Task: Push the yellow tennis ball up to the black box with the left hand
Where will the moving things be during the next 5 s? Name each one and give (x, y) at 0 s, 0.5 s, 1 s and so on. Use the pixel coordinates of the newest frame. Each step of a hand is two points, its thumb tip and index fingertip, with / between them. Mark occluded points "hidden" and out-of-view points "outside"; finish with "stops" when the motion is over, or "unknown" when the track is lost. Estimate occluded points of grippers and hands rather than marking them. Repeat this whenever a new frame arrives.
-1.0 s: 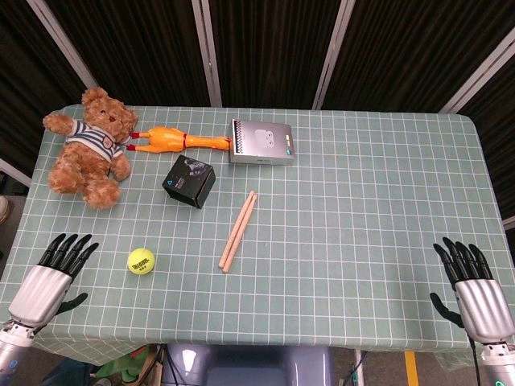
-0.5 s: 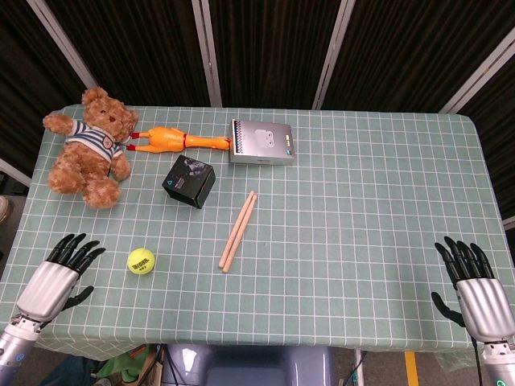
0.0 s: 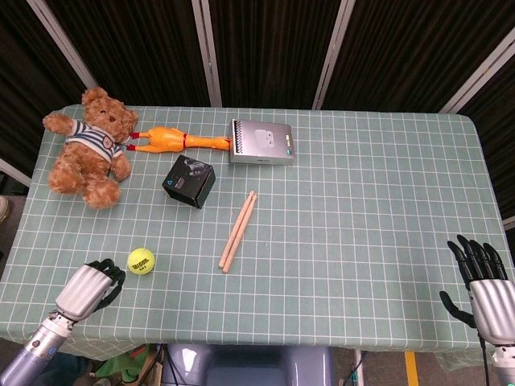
yellow tennis ball: (141, 261) (142, 261) (147, 249) (150, 246) (154, 240) (157, 226) (158, 215) (158, 212) (158, 212) (163, 207) (174, 196)
left robot hand: (120, 287)/(123, 278) (134, 294)/(138, 289) (144, 289)/(150, 281) (147, 283)/(153, 274) (146, 278)/(154, 268) (152, 266)/(161, 256) (156, 256)/(165, 247) (152, 254)/(162, 245) (146, 244)/(154, 236) (147, 232)/(154, 225) (158, 221)/(163, 216)
right robot hand: (442, 292)/(449, 242) (442, 291)/(449, 241) (444, 292)/(452, 241) (444, 293)/(453, 242) (445, 291)/(454, 240) (448, 291)/(458, 240) (451, 290)/(463, 239) stops

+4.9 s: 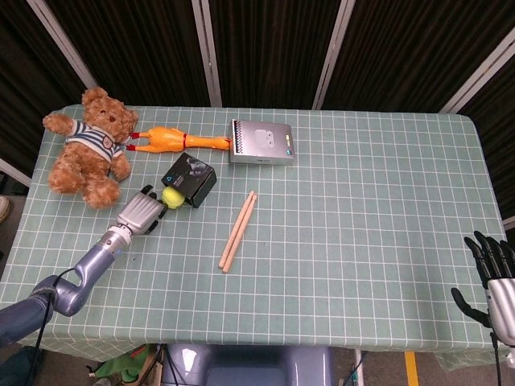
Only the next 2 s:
left robot hand: (157, 221)/(161, 216) (161, 223)/(169, 213) (165, 218)/(179, 198) (167, 217)/(185, 189) (167, 220)/(187, 191)

